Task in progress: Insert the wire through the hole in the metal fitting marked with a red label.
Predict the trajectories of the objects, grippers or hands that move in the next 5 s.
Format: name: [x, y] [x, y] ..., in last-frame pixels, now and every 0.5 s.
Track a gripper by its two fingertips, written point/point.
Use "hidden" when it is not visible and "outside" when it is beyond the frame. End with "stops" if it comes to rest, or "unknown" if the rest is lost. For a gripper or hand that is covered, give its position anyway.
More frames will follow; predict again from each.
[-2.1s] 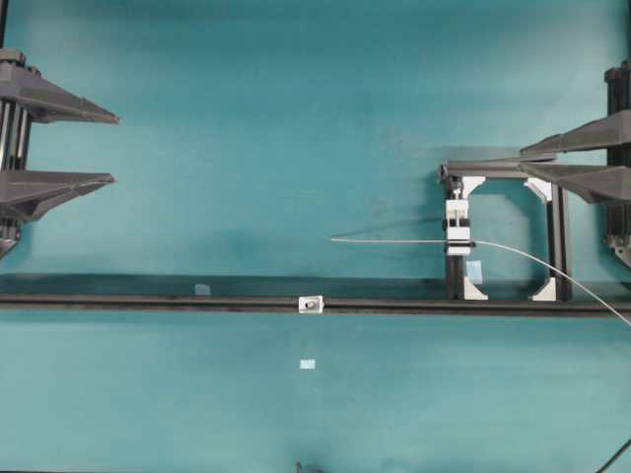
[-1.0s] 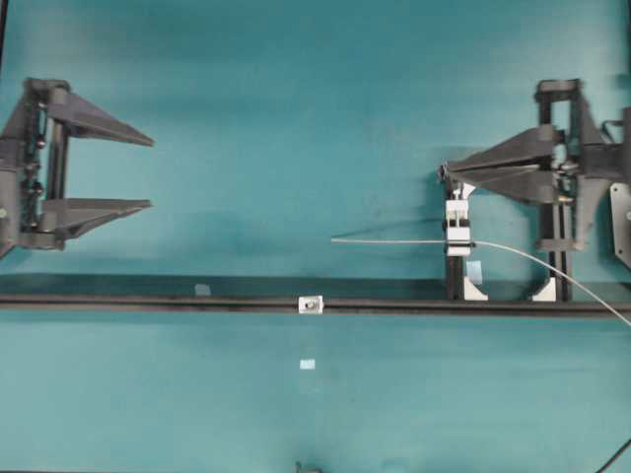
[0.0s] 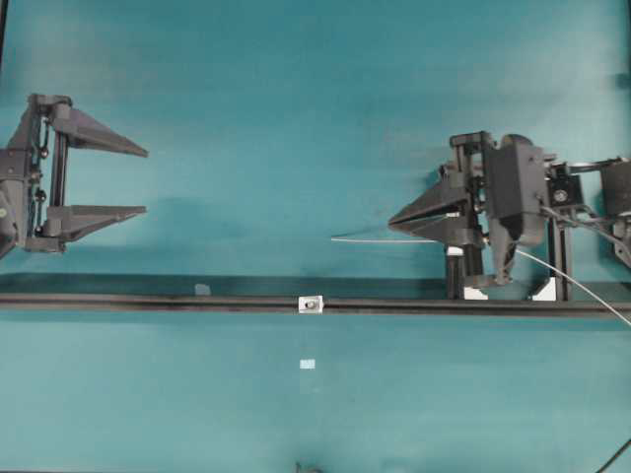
robot's left gripper: [148, 152]/[145, 212] [156, 153]/[153, 213] [186, 162]/[185, 219] [192, 159]/[192, 216] [192, 160]/[192, 216] [196, 161]/[197, 217] [197, 161]/[198, 217] [198, 161]/[198, 217] [198, 161]/[198, 216] [198, 159]/[198, 215] [203, 154]/[204, 212]
robot's right gripper: [400, 232]/[399, 213] [389, 249]/[390, 201] [387, 246]/[392, 201] [383, 250]/[389, 206] [380, 252]/[385, 214] [382, 257]/[386, 219] [383, 246]/[385, 229] [384, 239]/[385, 237] [381, 238]/[381, 236] [394, 231]/[394, 229] [402, 223]/[402, 221]

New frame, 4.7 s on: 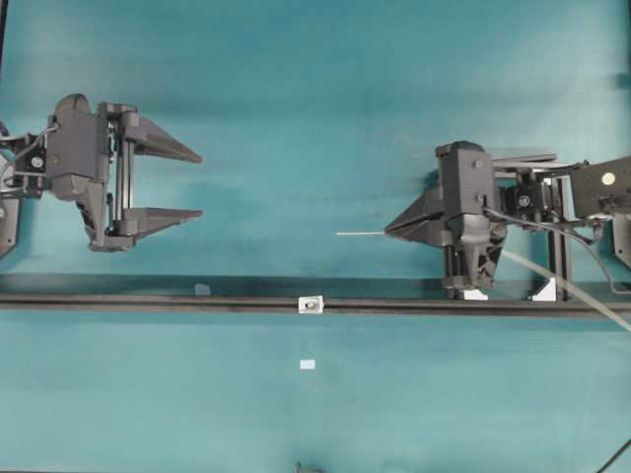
thin white wire: [495, 248] [501, 247] [497, 272] [495, 294] [494, 309] [492, 320] [492, 322] [492, 319] stops
robot's left gripper: [200, 158]/[201, 215] [204, 152]/[204, 221] [204, 180]/[197, 253] [200, 208]/[190, 278] [220, 234]/[207, 303] [226, 245]/[214, 313] [239, 271]/[221, 336] [237, 287]/[219, 343] [239, 277]/[223, 333] stops
robot's right gripper: [397, 228]/[397, 226] [408, 224]/[408, 222] [417, 252]/[416, 250] [412, 273]/[412, 271] [415, 294]/[415, 292] [410, 300]/[410, 298] [409, 308]/[409, 306] [408, 302]/[408, 300] [412, 295]/[412, 293] [410, 299]/[411, 297] [410, 301]/[410, 299]

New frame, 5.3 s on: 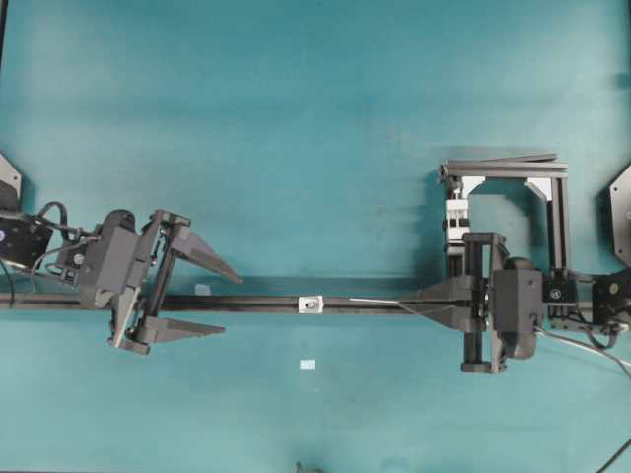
thin white wire: [494, 318] [491, 321] [487, 323] [484, 325] [482, 326] [480, 327] [475, 326] [470, 325] [464, 327] [458, 329] [457, 330]
robot's left gripper: [237, 277]/[221, 331] [237, 277]/[221, 331] [237, 277]/[221, 332] [238, 277]/[222, 332] [239, 277]/[223, 332] [239, 278]/[223, 332] [239, 278]/[223, 332] [246, 273]/[231, 327] [256, 274]/[243, 328] [262, 271]/[250, 325] [290, 268]/[282, 320]
robot's right gripper: [409, 302]/[410, 300] [403, 303]/[403, 301] [398, 306]/[399, 304] [387, 303]/[387, 301] [386, 305]/[386, 303] [380, 306]/[381, 304] [376, 297]/[376, 295] [361, 298]/[361, 296] [348, 301]/[348, 299] [336, 303]/[336, 300] [335, 301]/[335, 299]

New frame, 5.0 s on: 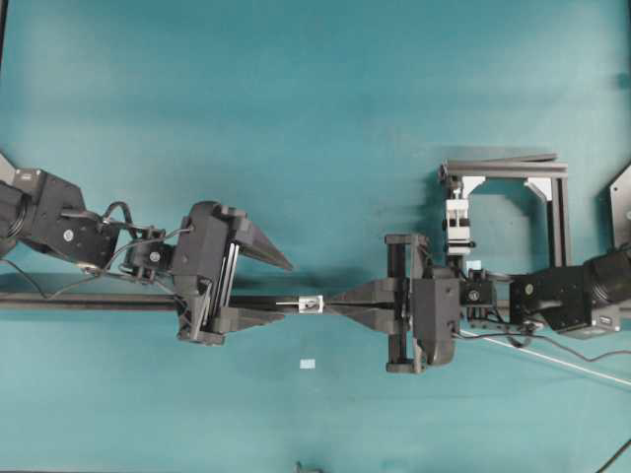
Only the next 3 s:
thin white wire: [457, 330] [457, 330] [456, 330] [455, 330] [439, 337] [420, 330] [413, 326]
robot's left gripper: [289, 268]/[281, 320] [288, 283]/[285, 305] [283, 296]/[283, 296] [283, 296]/[283, 296] [259, 289]/[259, 289] [215, 289]/[215, 289] [196, 291]/[196, 291]
robot's right gripper: [335, 301]/[335, 299] [335, 300]/[335, 298] [335, 300]/[335, 298] [335, 306]/[336, 292] [341, 333]/[343, 269] stops

